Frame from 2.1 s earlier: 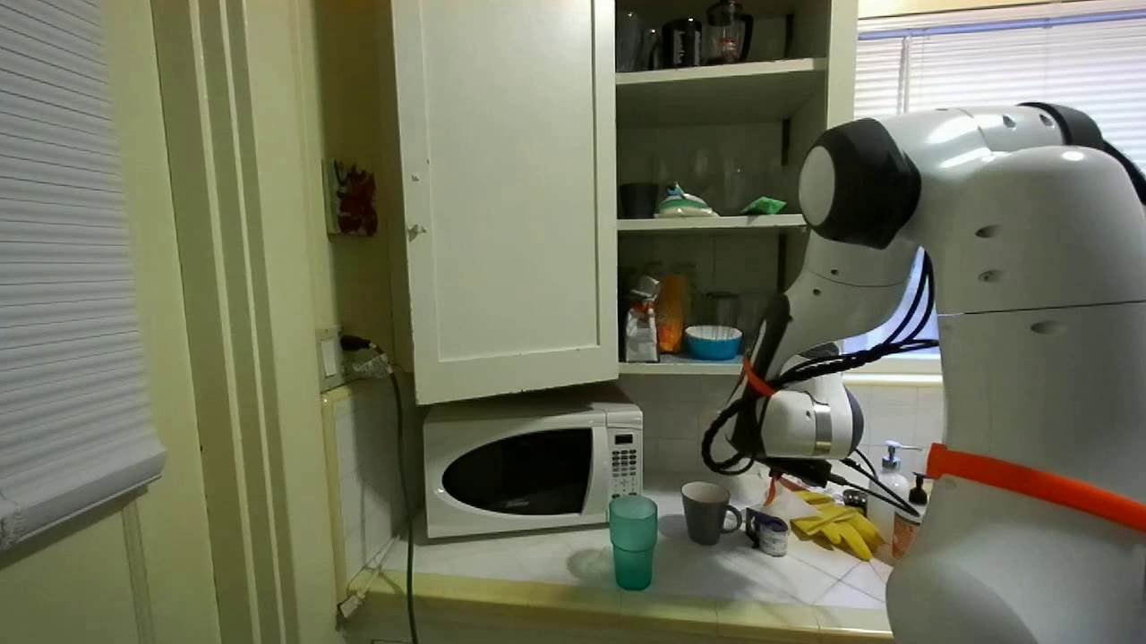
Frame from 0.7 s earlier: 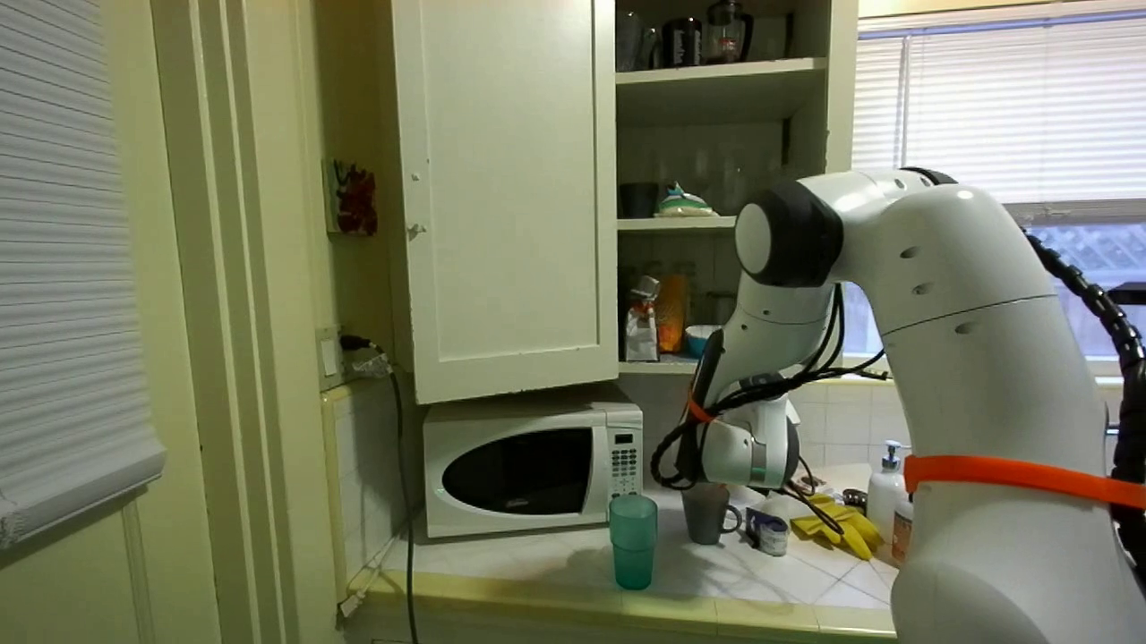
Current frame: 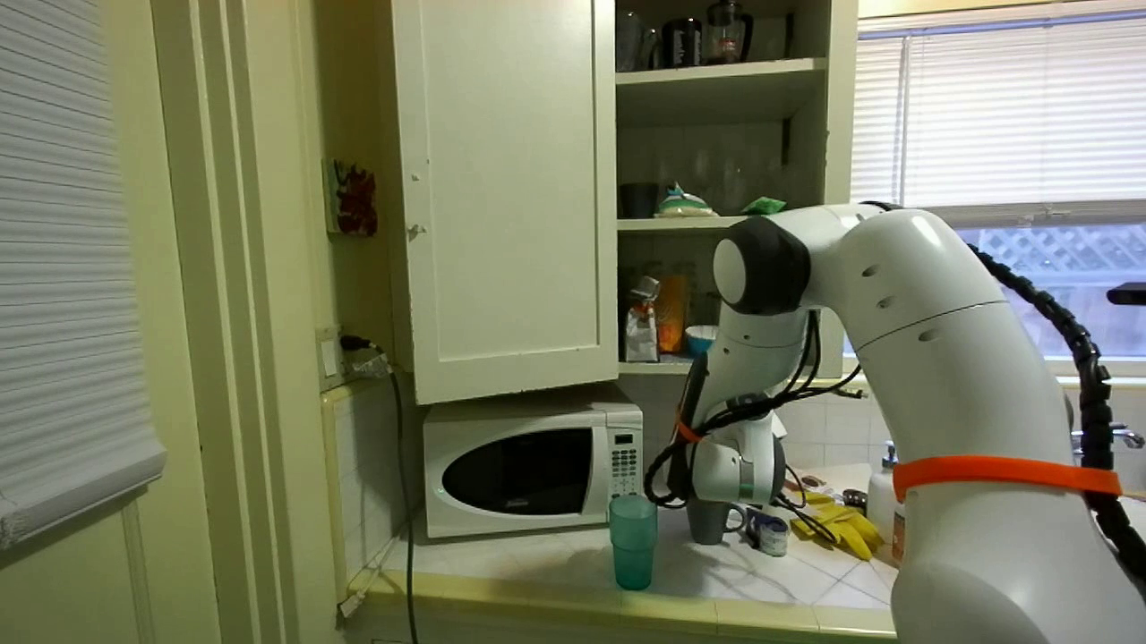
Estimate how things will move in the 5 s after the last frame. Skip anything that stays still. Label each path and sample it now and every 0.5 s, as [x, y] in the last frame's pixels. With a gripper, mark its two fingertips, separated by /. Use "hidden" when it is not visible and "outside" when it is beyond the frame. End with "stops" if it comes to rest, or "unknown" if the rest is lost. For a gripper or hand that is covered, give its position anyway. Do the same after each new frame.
gripper: [726, 471]/[721, 469] [717, 478]/[712, 476] [709, 478]/[704, 476] [715, 477]/[711, 475] [706, 480]/[701, 479] [704, 474]/[699, 472] [704, 481]/[699, 480] [703, 473]/[699, 471] [709, 481]/[705, 480] [700, 473]/[695, 472] [698, 476]/[694, 475]

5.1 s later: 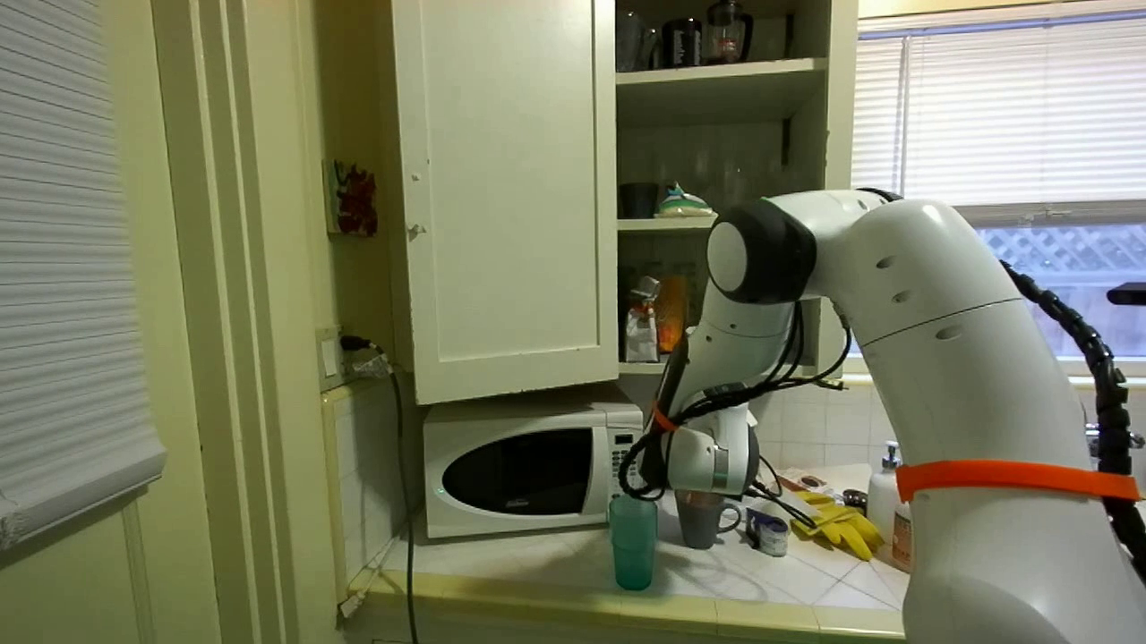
orange plastic spoon: [691, 492] [694, 470] [707, 486] [721, 505] [739, 524] [766, 551] [790, 585] [808, 596] stops
gripper: [696, 471]/[692, 470] [701, 445]/[696, 443] [694, 448]/[690, 446] [706, 480]/[701, 477] [752, 525]/[746, 522] [782, 546]/[777, 542] [802, 570]/[785, 555] [814, 567]/[773, 535] [827, 564]/[776, 538] [858, 551]/[801, 538] [848, 528]/[793, 521]

